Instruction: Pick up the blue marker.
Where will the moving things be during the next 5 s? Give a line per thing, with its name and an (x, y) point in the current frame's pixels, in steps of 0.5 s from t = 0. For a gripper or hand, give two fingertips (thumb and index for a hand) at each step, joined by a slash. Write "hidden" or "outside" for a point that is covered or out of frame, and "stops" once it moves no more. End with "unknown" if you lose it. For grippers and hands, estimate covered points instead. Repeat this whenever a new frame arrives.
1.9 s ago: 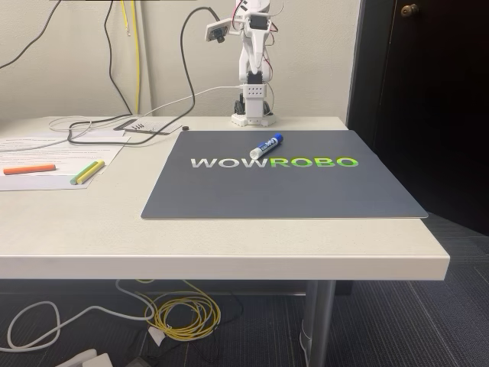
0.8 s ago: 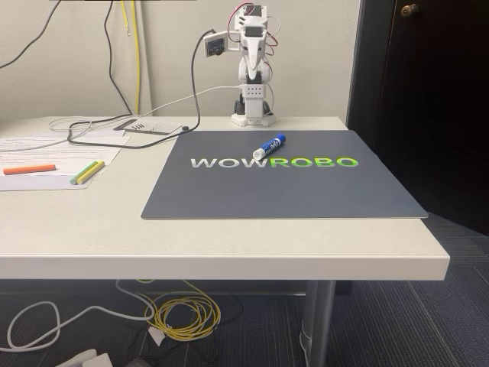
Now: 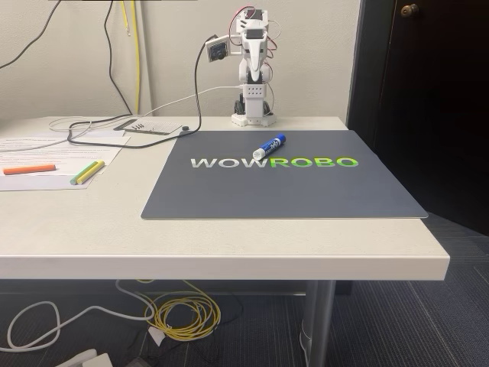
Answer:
blue marker: (270, 147) (270, 147) (270, 147) (270, 147) (270, 147) (270, 147) (270, 147) (270, 147) (266, 146) (261, 146) (263, 129)
gripper: (255, 81)/(254, 75) (255, 83)/(254, 78) (257, 83)/(260, 78) (253, 89)/(260, 87) (254, 111)/(261, 110) (254, 130)/(266, 130) (255, 142)/(272, 142) (255, 149)/(272, 150) (255, 150)/(267, 151) (255, 150)/(260, 150) (257, 136)/(261, 136)

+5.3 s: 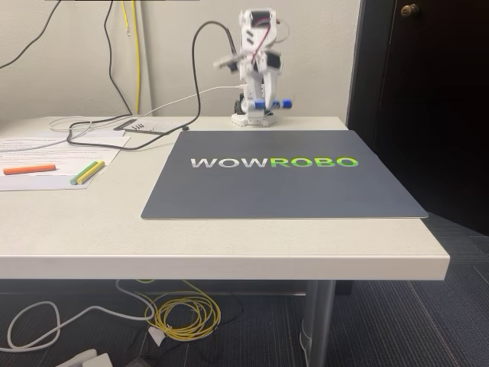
blue marker: (267, 104) (267, 70) (260, 73) (258, 73) (258, 73) (258, 74) (258, 80) (256, 87) (257, 116) (261, 165) (265, 185)
gripper: (262, 107)/(265, 105) (259, 77)/(259, 73) (253, 81)/(252, 77) (251, 79)/(251, 74) (250, 82)/(251, 77) (250, 83)/(251, 78) (250, 88)/(251, 83) (250, 95)/(251, 90) (248, 96)/(250, 88) (250, 100)/(254, 90) (265, 95)/(271, 90)

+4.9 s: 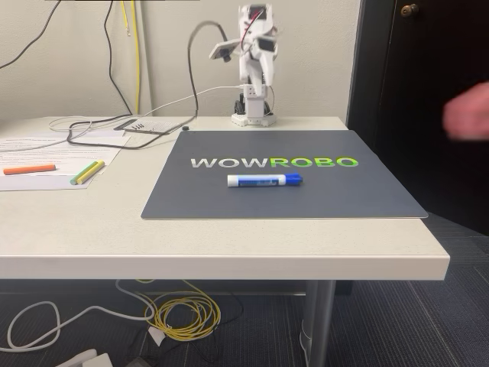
blue marker: (264, 180) (270, 172) (274, 144) (270, 146) (270, 146) (270, 146) (270, 146) (270, 146) (263, 143) (262, 131) (270, 105)
human hand: (452, 136)/(445, 122) (286, 174)/(263, 166) (325, 135)/(311, 132) (393, 127)/(375, 117) outside outside outside outside outside outside outside
gripper: (260, 96)/(266, 90) (268, 98)/(273, 95) (266, 98)/(270, 96) (269, 111)/(291, 108) (263, 136)/(288, 135) (259, 144)/(281, 143) (254, 150)/(277, 150) (253, 158)/(282, 157) (253, 158)/(261, 158) (256, 146)/(257, 146) (270, 97)/(272, 96)

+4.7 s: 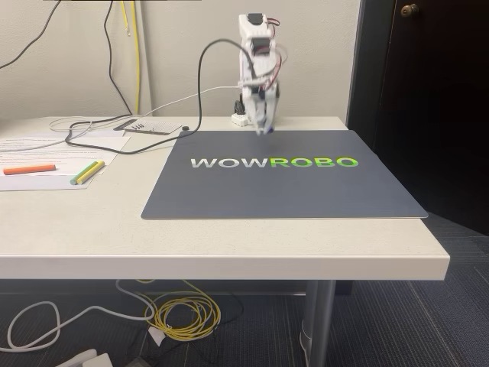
blue marker: (264, 125) (273, 92) (280, 66) (275, 68) (275, 68) (274, 68) (274, 68) (273, 67) (282, 75) (305, 99) (301, 128)
human hand: outside outside outside outside outside outside outside (339, 50)/(330, 76) (302, 65)/(296, 82) (323, 86)/(317, 103) (316, 119)/(306, 127)
gripper: (263, 129)/(264, 129) (272, 84)/(273, 83) (263, 78)/(263, 77) (259, 83)/(259, 82) (259, 83)/(259, 82) (257, 83)/(257, 82) (257, 83)/(257, 82) (257, 82)/(257, 81) stops

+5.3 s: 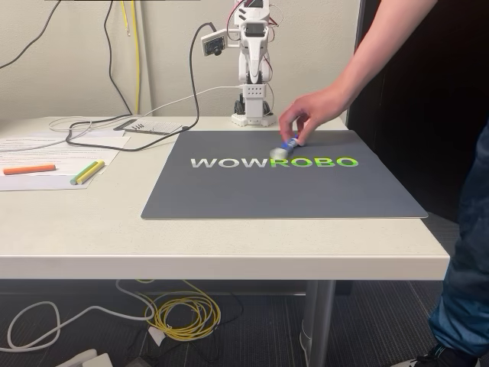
blue marker: (287, 148) (305, 148) (305, 148) (305, 148) (305, 148) (305, 148) (303, 147) (293, 147) (294, 133) (301, 109) (288, 75)
human hand: (300, 143)/(287, 141) (368, 128)/(335, 114) outside outside outside outside outside outside outside outside outside
gripper: (254, 82)/(253, 78) (254, 82)/(253, 78) (263, 80)/(270, 74) (277, 107)/(294, 104) (287, 138)/(316, 136) (293, 147)/(321, 145) (288, 152)/(309, 151) (288, 152)/(296, 152) (289, 152)/(294, 152) (298, 120)/(303, 119) (277, 78)/(280, 74)

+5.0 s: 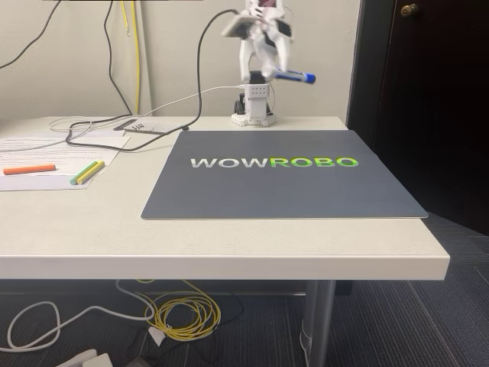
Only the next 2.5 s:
blue marker: (288, 75) (267, 73) (261, 76) (264, 75) stops
gripper: (277, 78)/(280, 74) (247, 80)/(248, 75) (245, 86)/(245, 81) (250, 83)/(250, 78) stops

